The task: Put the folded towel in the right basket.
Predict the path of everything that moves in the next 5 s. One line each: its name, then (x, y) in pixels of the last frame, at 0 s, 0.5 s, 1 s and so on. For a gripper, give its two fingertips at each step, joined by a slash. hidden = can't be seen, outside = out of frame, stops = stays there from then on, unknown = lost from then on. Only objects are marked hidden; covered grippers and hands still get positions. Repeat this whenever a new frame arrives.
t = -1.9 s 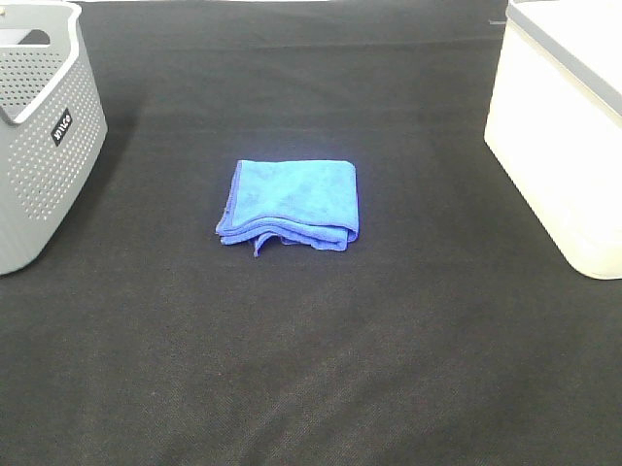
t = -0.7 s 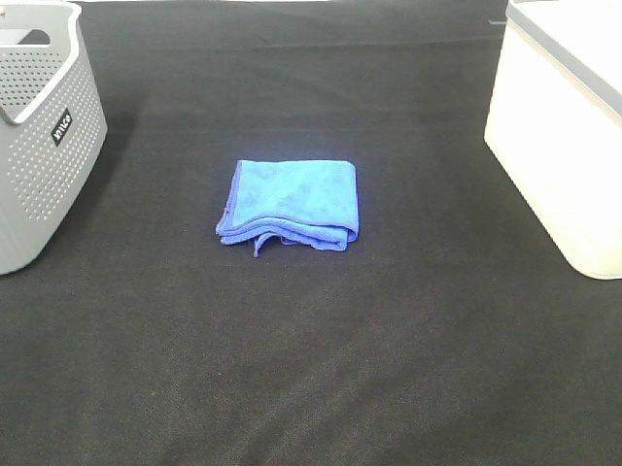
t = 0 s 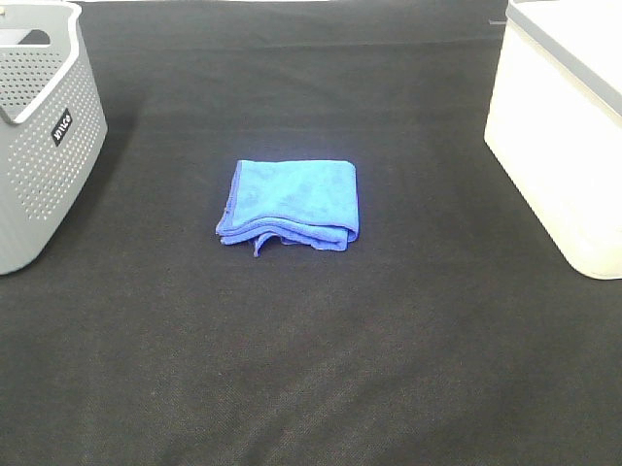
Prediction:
black robot gripper: outside outside outside outside outside outside (411, 39)/(502, 78) (360, 96)/(437, 132) (328, 148)/(393, 181) (325, 177)/(385, 205) (295, 186)/(348, 206)

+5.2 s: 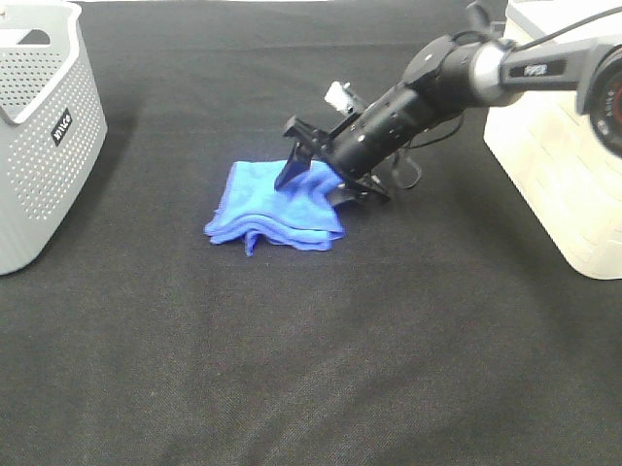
folded blue towel: (278, 205) (288, 173) (299, 142) (396, 57) (590, 14) hidden hidden hidden hidden hidden hidden
black robot gripper: (277, 187)/(325, 204) (292, 150)/(322, 159) (306, 114)/(319, 115) (337, 39)/(346, 42) outside outside outside outside outside outside outside

